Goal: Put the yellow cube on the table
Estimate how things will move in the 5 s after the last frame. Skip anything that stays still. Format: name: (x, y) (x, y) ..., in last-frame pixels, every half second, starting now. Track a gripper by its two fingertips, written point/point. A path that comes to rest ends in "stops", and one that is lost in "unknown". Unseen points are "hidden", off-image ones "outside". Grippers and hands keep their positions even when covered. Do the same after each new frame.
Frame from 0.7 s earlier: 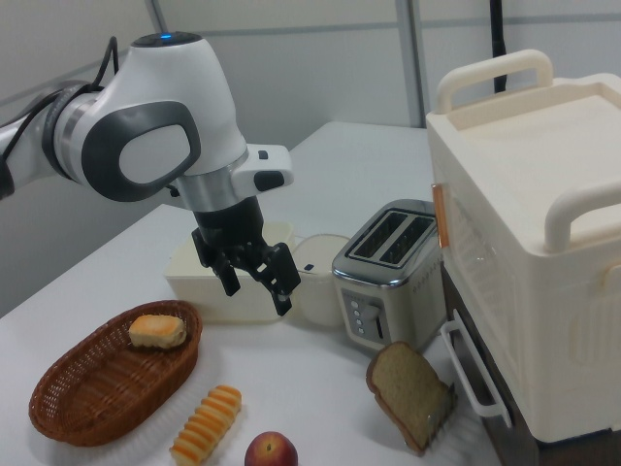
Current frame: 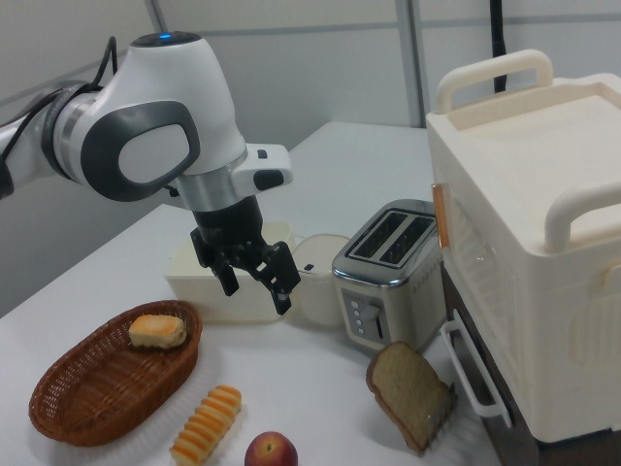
gripper: (284, 310)/(236, 293) (284, 310)/(236, 294) (273, 351)/(231, 326) (283, 377)/(267, 334) (380, 432)/(371, 373) outside/(445, 453) outside outside outside outside outside/(409, 442)

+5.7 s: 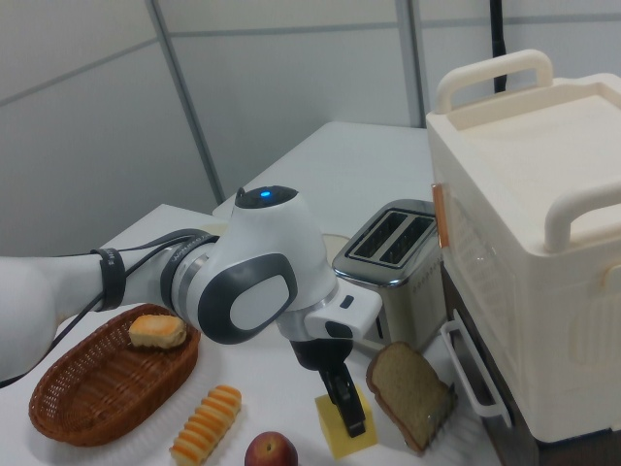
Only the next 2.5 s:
yellow cube: (345, 422) (312, 398) (310, 393) (310, 401) (311, 414) (312, 427)
gripper: (359, 432)/(347, 407) (325, 403)/(311, 385) (323, 397)/(308, 380) (328, 398)/(302, 374) (332, 385)/(307, 361) (331, 345)/(303, 323)

